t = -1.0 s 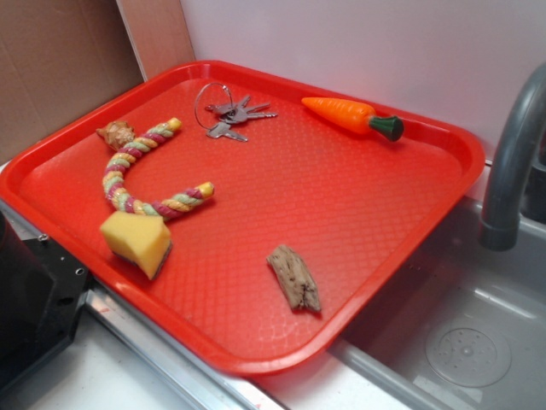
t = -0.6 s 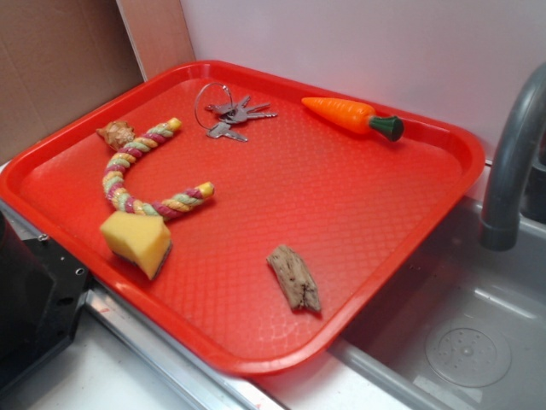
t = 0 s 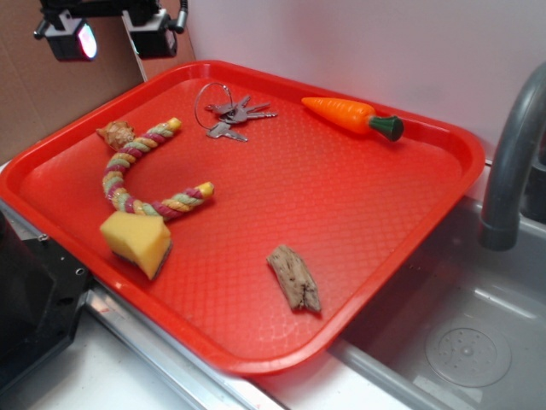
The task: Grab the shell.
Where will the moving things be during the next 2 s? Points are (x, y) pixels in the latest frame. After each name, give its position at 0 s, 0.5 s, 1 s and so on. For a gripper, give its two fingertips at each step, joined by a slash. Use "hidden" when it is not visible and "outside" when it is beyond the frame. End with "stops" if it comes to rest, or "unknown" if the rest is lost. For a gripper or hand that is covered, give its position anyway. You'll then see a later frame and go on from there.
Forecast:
brown spiky seashell: (117, 135) (117, 135) (117, 135) (116, 113) (124, 53)
robot's right gripper: (91, 57)/(155, 54) (79, 120)/(137, 97) (95, 146)/(146, 123) (116, 145)/(153, 130) (113, 67)/(160, 60)

